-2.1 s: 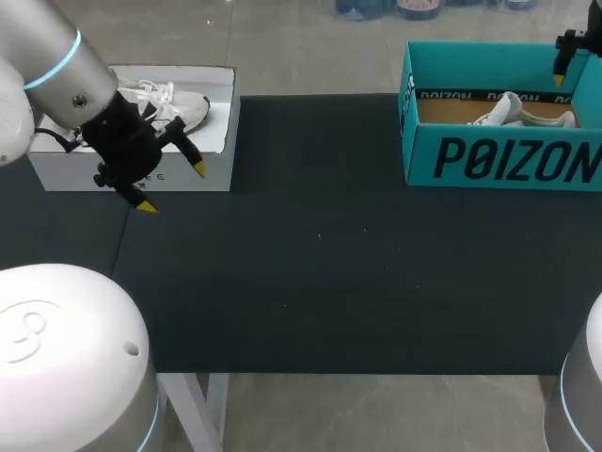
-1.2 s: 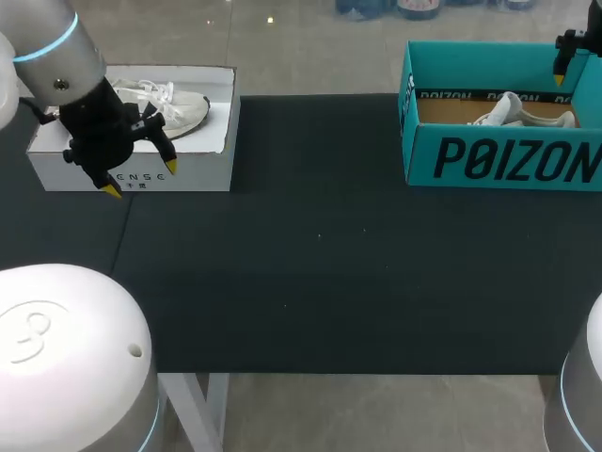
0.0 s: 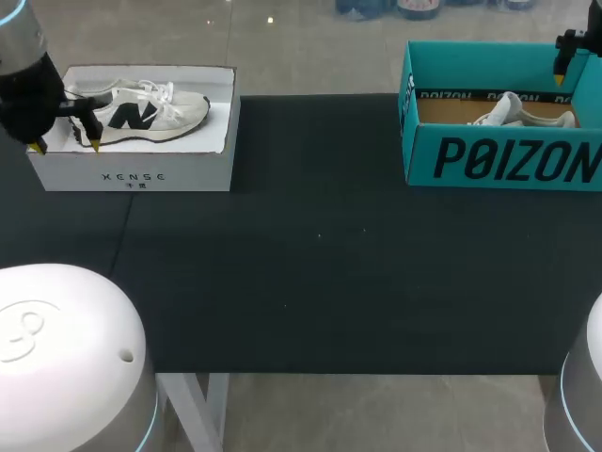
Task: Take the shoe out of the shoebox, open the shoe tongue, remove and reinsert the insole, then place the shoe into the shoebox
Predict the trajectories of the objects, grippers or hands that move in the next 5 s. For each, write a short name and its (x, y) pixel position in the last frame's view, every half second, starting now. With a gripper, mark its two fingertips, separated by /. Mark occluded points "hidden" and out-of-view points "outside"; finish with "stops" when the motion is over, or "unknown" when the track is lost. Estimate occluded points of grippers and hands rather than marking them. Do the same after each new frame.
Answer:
robot's left gripper: (96, 149)/(48, 152) (64, 128)/(18, 129) (58, 104)/(14, 101) (70, 96)/(29, 96) (85, 90)/(45, 91) (89, 93)/(49, 95) (92, 98)/(53, 99) (93, 98)/(54, 99) (93, 98)/(60, 99) (87, 98)/(63, 99) (78, 98)/(66, 98)

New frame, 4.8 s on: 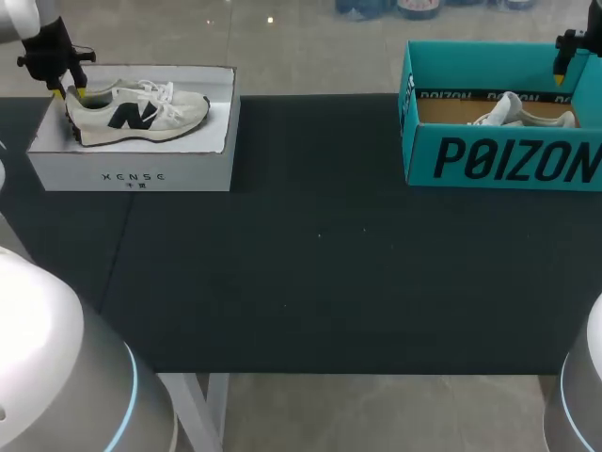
white sneaker with black logo: (137, 114) (137, 114) (134, 112) (132, 106) (132, 94) (150, 84) (168, 74) (216, 112) (270, 158) (313, 198) (325, 235)
robot's left gripper: (80, 97)/(65, 98) (72, 98)/(69, 99) (71, 97)/(68, 97) (66, 86)/(63, 86) (65, 69)/(62, 70) (65, 39)/(63, 40) (88, 34)/(85, 35) (142, 77)/(139, 78) (198, 125)/(195, 125) (238, 163)/(235, 163) (252, 205)/(249, 205)

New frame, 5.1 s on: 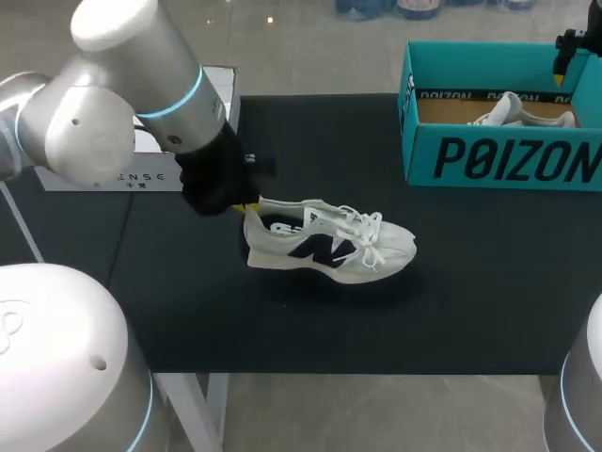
white sneaker with black logo: (327, 242) (334, 260) (333, 269) stops
robot's left gripper: (254, 209)/(251, 209) (262, 231)/(259, 232) (259, 246)/(256, 246) (272, 231)/(244, 235) (234, 208)/(191, 229) (196, 214)/(157, 240) (196, 214)/(157, 241) (222, 233)/(194, 273) (222, 236)/(207, 286) (217, 252)/(207, 300) (218, 256)/(207, 300)

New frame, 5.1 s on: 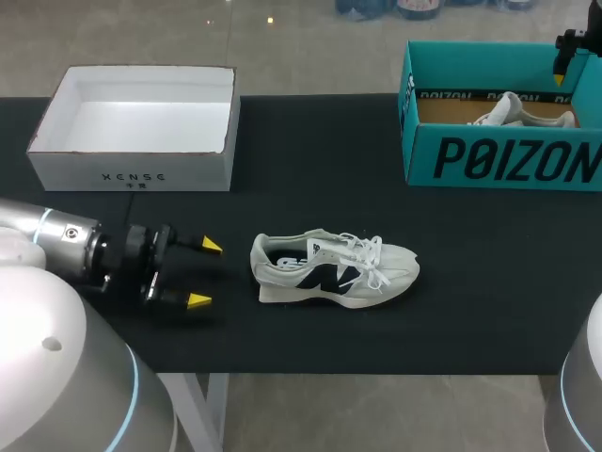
robot's left gripper: (220, 257)/(209, 300) (240, 252)/(230, 293) (261, 252)/(252, 292) (266, 253)/(257, 293) (262, 254)/(253, 294) (268, 259)/(260, 299) (272, 259)/(266, 298) stops
robot's right gripper: (561, 82)/outside (561, 82)/outside (561, 82)/outside (561, 82)/outside (561, 82)/outside (561, 82)/outside (561, 82)/outside (561, 82)/outside (561, 82)/outside (559, 82)/outside (499, 115)/(551, 110)

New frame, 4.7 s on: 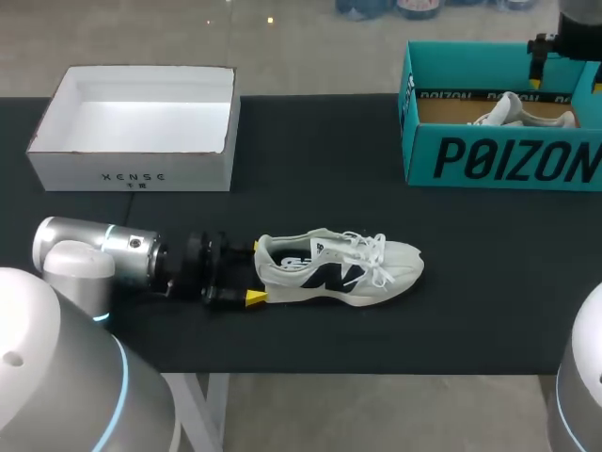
robot's right gripper: (539, 86)/(588, 90) (481, 136)/(533, 128) (478, 146)/(531, 140) (470, 157)/(524, 151) (417, 204)/(471, 196) (359, 229)/(412, 224) (324, 248)/(376, 244) (307, 253)/(357, 245) (295, 256)/(343, 246) (304, 257)/(350, 245) (316, 256)/(360, 245)

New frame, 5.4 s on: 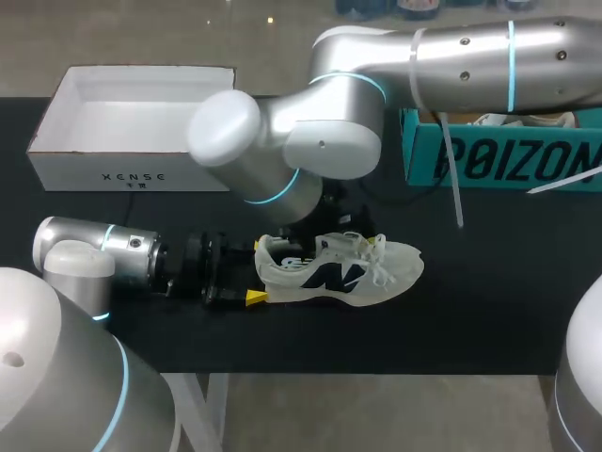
robot's right gripper: (325, 251)/(369, 241) (330, 245)/(376, 236) (344, 242)/(361, 239) (360, 238)/(368, 237) (376, 237)/(387, 236) (368, 231)/(388, 230) (366, 227)/(388, 226) (370, 227)/(372, 227) (387, 227)/(389, 227) (363, 215)/(395, 213) (349, 217)/(397, 196)

